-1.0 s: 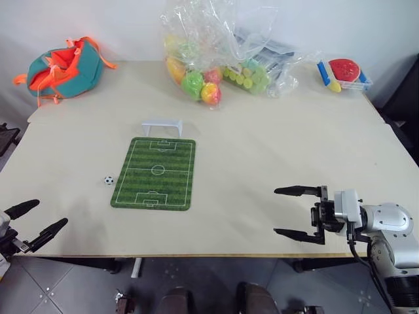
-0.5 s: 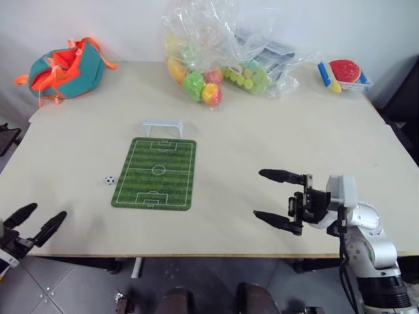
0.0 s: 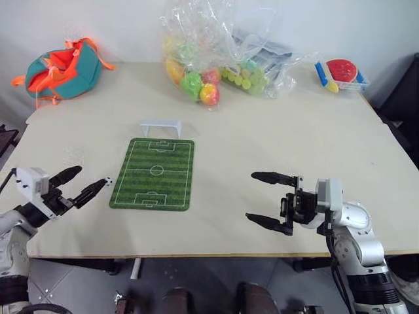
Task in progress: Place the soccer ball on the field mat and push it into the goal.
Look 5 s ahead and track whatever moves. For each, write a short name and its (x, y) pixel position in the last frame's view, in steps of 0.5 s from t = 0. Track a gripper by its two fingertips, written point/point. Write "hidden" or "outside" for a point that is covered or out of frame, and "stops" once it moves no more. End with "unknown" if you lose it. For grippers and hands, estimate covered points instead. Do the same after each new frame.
small black-and-white soccer ball: (109, 181) (109, 181) (111, 183) (130, 194) (153, 195) (152, 196) (153, 196) (153, 196) (153, 196) (153, 196) (148, 178)
left gripper: (82, 168)/(107, 181) (100, 173)/(119, 184) (113, 179)/(119, 183) (137, 189)/(138, 199) (158, 190)/(160, 200) (158, 192)/(159, 201) (147, 204)/(148, 215) (133, 221)/(134, 230) (136, 228)/(137, 232) (154, 208)/(154, 212) (160, 184)/(161, 187)
right gripper: (251, 175)/(245, 215) (252, 174)/(245, 212) (254, 175)/(248, 212) (263, 185)/(261, 225) (251, 183)/(246, 220) (251, 178)/(244, 215) (251, 177)/(244, 214) (251, 176)/(244, 213) (251, 176)/(244, 212) (252, 180)/(245, 216) (253, 171)/(242, 204)

